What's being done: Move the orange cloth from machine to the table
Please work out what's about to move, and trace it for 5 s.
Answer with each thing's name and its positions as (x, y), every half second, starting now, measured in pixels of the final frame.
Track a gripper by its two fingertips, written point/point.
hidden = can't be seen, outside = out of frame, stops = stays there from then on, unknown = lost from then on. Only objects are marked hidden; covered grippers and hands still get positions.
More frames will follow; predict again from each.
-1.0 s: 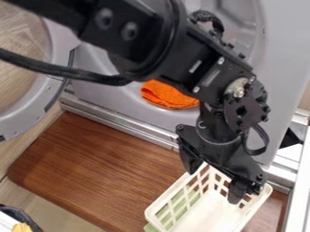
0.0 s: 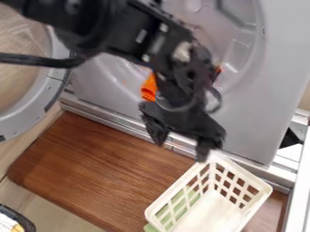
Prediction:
orange cloth: (178, 86) (178, 86) (178, 86) (179, 87) (179, 89) (177, 101) (169, 130) (159, 161) (151, 181) (146, 186) (144, 188)
black robot gripper: (159, 145)/(201, 161) (158, 102)/(195, 114) (157, 79)/(190, 91) (167, 86)/(188, 93) (173, 91)/(184, 95) (170, 101)/(178, 104) (159, 125)/(168, 129) (148, 152)/(157, 156) (140, 171)/(149, 175) (140, 181)/(153, 185) (131, 179)/(163, 186)

